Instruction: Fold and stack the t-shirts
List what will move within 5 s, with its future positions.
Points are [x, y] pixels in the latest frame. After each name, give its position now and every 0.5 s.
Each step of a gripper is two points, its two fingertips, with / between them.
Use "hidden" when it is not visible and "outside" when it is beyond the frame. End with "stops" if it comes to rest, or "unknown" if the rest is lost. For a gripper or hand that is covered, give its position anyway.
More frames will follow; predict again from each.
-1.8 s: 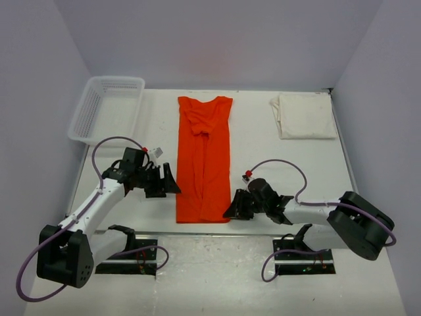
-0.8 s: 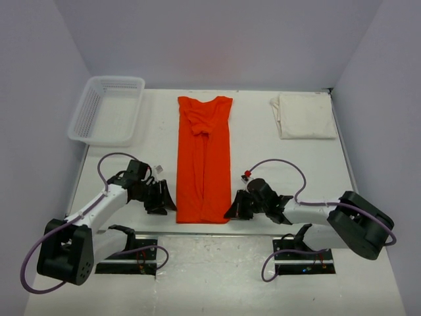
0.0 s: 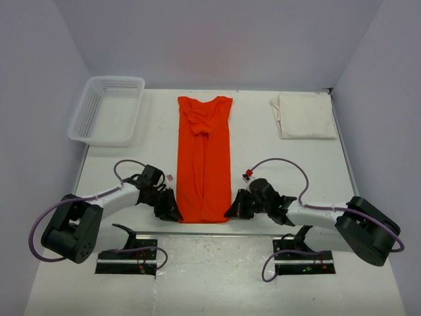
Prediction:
orange t-shirt: [204, 161] [205, 165] [204, 150] [204, 142] [203, 139] stops
robot's left gripper: [180, 220]/[182, 219] [178, 222]/[178, 222] [180, 194]/[180, 194] [184, 150]/[184, 150] [183, 141]/[184, 141] [179, 124]/[184, 123] [203, 174]/[203, 174] [203, 174]/[203, 174] [203, 180]/[203, 180] [204, 172]/[204, 172] [218, 143]/[218, 143]
robot's right gripper: [224, 215]/[224, 215] [229, 220]/[229, 220] [222, 181]/[222, 181] [223, 153]/[223, 153] [221, 146]/[225, 146] [232, 125]/[237, 126] [214, 157]/[214, 157] [211, 159]/[211, 159] [204, 132]/[204, 132] [231, 103]/[231, 103] [222, 165]/[222, 165]

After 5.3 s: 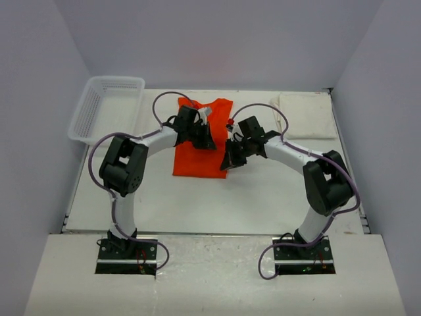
orange t-shirt: [203, 139] [203, 136] [206, 132] [206, 132] [205, 137] [202, 151] [201, 164] stops
robot's left gripper: [216, 149]/[216, 149] [209, 138]/[209, 138] [208, 135]/[208, 135] [201, 130]/[201, 130] [194, 159]/[194, 159] [189, 179]/[189, 179] [184, 195]/[184, 195] [176, 195]/[176, 195] [171, 197]/[171, 197] [164, 201]/[164, 201] [169, 203]/[176, 201]
robot's right gripper: [220, 169]/[220, 169] [218, 170]/[218, 170] [221, 173]/[222, 173] [224, 159]/[224, 159] [225, 162]/[225, 162] [230, 182]/[230, 182] [240, 203]/[244, 203] [227, 207]/[235, 209] [222, 202]/[227, 204] [224, 205]/[225, 205] [224, 205]/[224, 205]

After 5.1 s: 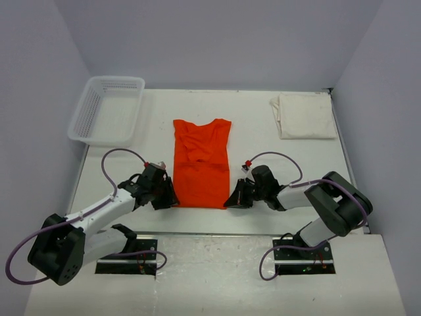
orange t-shirt: [201, 165] [201, 165] [201, 165] [201, 165] [203, 170] [205, 176] [205, 166] [207, 152] [210, 144] stops
robot's left gripper: [170, 205]/[179, 202] [178, 204]/[182, 203] [171, 206]/[179, 203] [174, 204]/[174, 204] [176, 207]/[176, 207] [176, 209]/[176, 209] [181, 178]/[181, 178] [181, 131]/[181, 131] [178, 110]/[189, 109] [208, 110]/[208, 110] [225, 126]/[225, 126]
robot's right gripper: [224, 205]/[224, 205] [224, 205]/[224, 205] [224, 205]/[224, 205] [224, 205]/[224, 205] [228, 207]/[228, 207] [229, 215]/[229, 215] [225, 179]/[225, 179] [228, 141]/[228, 141] [233, 116]/[244, 118] [231, 118]/[231, 118] [223, 143]/[223, 143]

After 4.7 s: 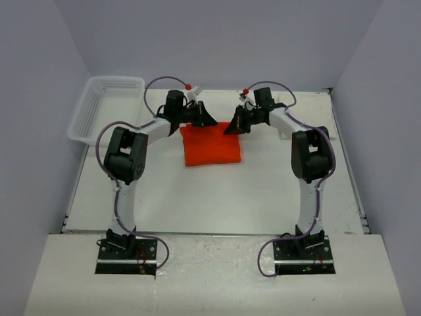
orange t-shirt: [211, 144] [211, 144] [211, 147] [213, 155] [214, 157] [214, 158] [211, 163] stops
robot's left gripper: [217, 124]/[217, 124] [225, 124]/[225, 124] [214, 127]/[214, 127] [205, 133]/[205, 133] [217, 122]/[217, 122] [210, 164]/[211, 163] [202, 173]/[202, 172] [201, 170]/[201, 170] [206, 157]/[206, 157] [201, 165]/[202, 165] [201, 164]/[202, 164]
robot's right gripper: [224, 133]/[224, 133] [225, 146]/[225, 146] [227, 155]/[227, 155] [235, 165]/[235, 165] [228, 135]/[228, 135] [228, 138]/[228, 138] [232, 145]/[232, 145] [243, 130]/[251, 132] [236, 155]/[250, 160] [237, 157]/[250, 164] [236, 158]/[248, 166]

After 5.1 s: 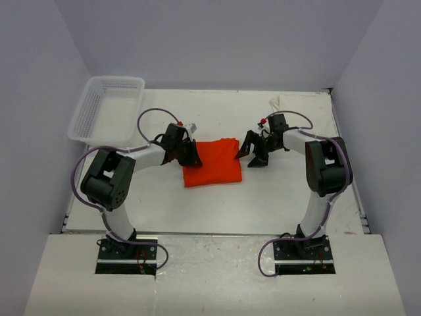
orange t-shirt: [211, 163] [211, 163] [211, 163] [210, 163] [211, 163] [212, 163] [212, 163] [213, 163] [214, 163] [230, 147] [256, 121]
robot's left gripper: [201, 165]/[202, 165] [201, 166]/[202, 166] [202, 166]/[203, 166] [202, 167]/[203, 167] [203, 168]/[204, 168] [203, 168]/[204, 168] [203, 168]/[204, 168] [204, 168]/[205, 168] [202, 168]/[203, 168] [207, 164]/[209, 165] [205, 178]/[207, 178]
robot's right gripper: [236, 158]/[248, 166] [234, 159]/[246, 166] [217, 165]/[227, 170] [223, 168]/[226, 169] [222, 164]/[228, 167] [229, 159]/[236, 164] [228, 159]/[235, 164] [228, 164]/[228, 164] [231, 161]/[231, 161] [248, 140]/[248, 140] [264, 111]/[264, 111]

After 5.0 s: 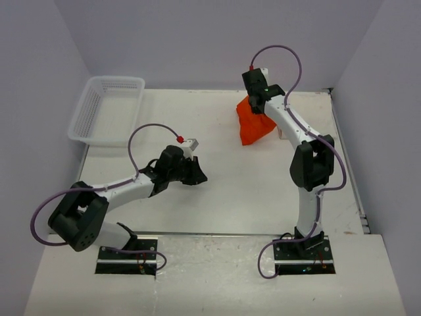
orange t-shirt: [257, 120] [262, 115] [273, 111] [276, 109] [275, 107] [287, 112] [295, 113] [299, 113] [301, 113] stops
robot's left gripper: [205, 178]/[207, 179] [206, 181]/[208, 182] [206, 185]/[207, 185] [206, 185]/[208, 185] [206, 185]/[208, 185] [206, 188]/[207, 188] [202, 196]/[204, 196] [203, 197]/[204, 197] [202, 199]/[204, 199] [205, 205]/[207, 206] [227, 185]/[227, 185]
robot's right gripper: [265, 110]/[265, 110] [273, 100]/[274, 99] [284, 92]/[284, 92] [286, 95]/[287, 95] [287, 93]/[287, 93] [301, 99]/[302, 99] [317, 113]/[317, 113] [318, 109]/[318, 109] [325, 114]/[329, 114] [310, 106]/[331, 107] [309, 113]/[309, 113]

